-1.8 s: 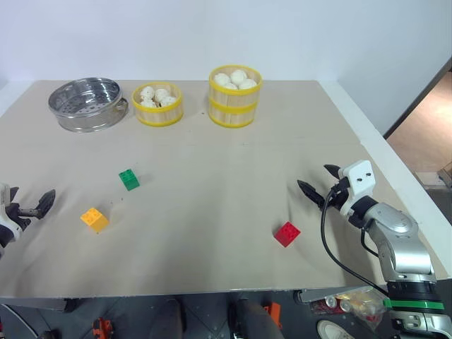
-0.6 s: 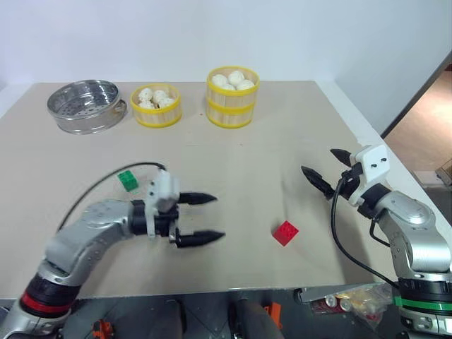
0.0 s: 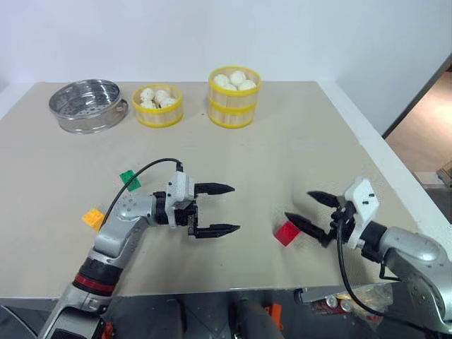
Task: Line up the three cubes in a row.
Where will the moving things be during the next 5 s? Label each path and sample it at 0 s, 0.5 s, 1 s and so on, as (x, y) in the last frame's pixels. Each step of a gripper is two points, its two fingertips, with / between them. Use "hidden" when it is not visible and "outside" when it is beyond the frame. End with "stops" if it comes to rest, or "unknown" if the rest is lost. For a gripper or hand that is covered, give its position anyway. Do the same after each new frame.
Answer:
red cube: (286, 234) (287, 233) (287, 232) (256, 204) (243, 200) (237, 203) stops
green cube: (129, 180) (129, 180) (129, 180) (129, 180) (129, 180) (129, 180) (129, 180) (129, 180) (127, 180) (124, 179) (146, 169)
left gripper: (235, 189)/(240, 227) (230, 200)/(235, 237) (229, 204)/(235, 241) (218, 199)/(229, 233) (197, 200)/(211, 230) (180, 201)/(196, 230) (154, 183)/(171, 208) (128, 165)/(146, 186) (117, 159)/(134, 179) (124, 168)/(135, 183) (149, 162)/(156, 176)
right gripper: (307, 192)/(285, 213) (294, 210)/(274, 232) (289, 221)/(275, 235) (255, 194)/(247, 211) (240, 190)/(237, 208) (232, 194)/(234, 211) (228, 173)/(226, 196) (224, 153)/(217, 182) (224, 141)/(214, 173) (226, 141)/(216, 174) (229, 141)/(219, 173)

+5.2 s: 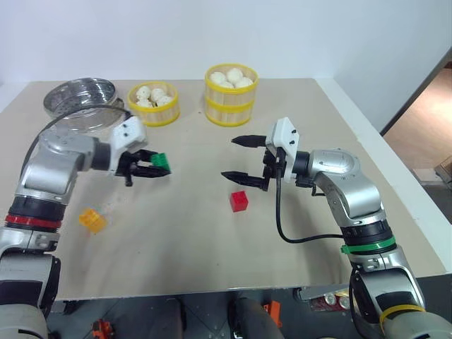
green cube: (160, 163) (186, 191) (199, 209) (200, 207) (201, 209) stops
left gripper: (164, 155)/(171, 172) (189, 184)/(196, 199) (201, 202)/(206, 218) (202, 200)/(207, 216) (204, 202)/(210, 218) (205, 190)/(213, 218) (172, 134)/(190, 157) (130, 151)/(155, 170) (97, 178)/(125, 195) (64, 206)/(95, 219) (80, 216)/(102, 224)
right gripper: (231, 141)/(220, 173) (235, 152)/(227, 184) (239, 159)/(231, 191) (240, 162)/(233, 194) (241, 162)/(234, 194) (241, 162)/(234, 194) (241, 163)/(234, 195) (239, 163)/(235, 195) (236, 163)/(234, 195) (232, 162)/(233, 194) (236, 166)/(236, 198)

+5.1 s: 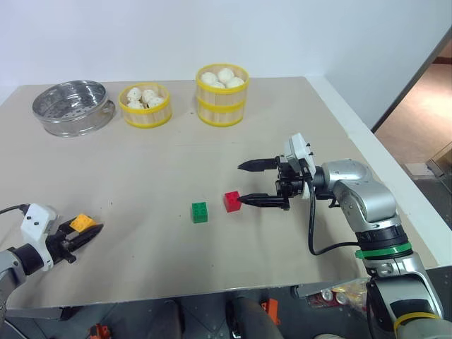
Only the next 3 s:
yellow cube: (84, 227) (128, 208) (160, 208) (161, 212) (162, 214) stops
left gripper: (83, 218)/(103, 225) (129, 201)/(144, 213) (169, 203)/(172, 217) (171, 208)/(173, 222) (170, 198)/(174, 215) (164, 180)/(172, 201) (148, 152)/(166, 172)
right gripper: (237, 167)/(237, 199) (239, 164)/(237, 196) (239, 165)/(236, 196) (242, 166)/(239, 198) (245, 161)/(240, 191) (249, 153)/(242, 181) (263, 134)/(248, 159)

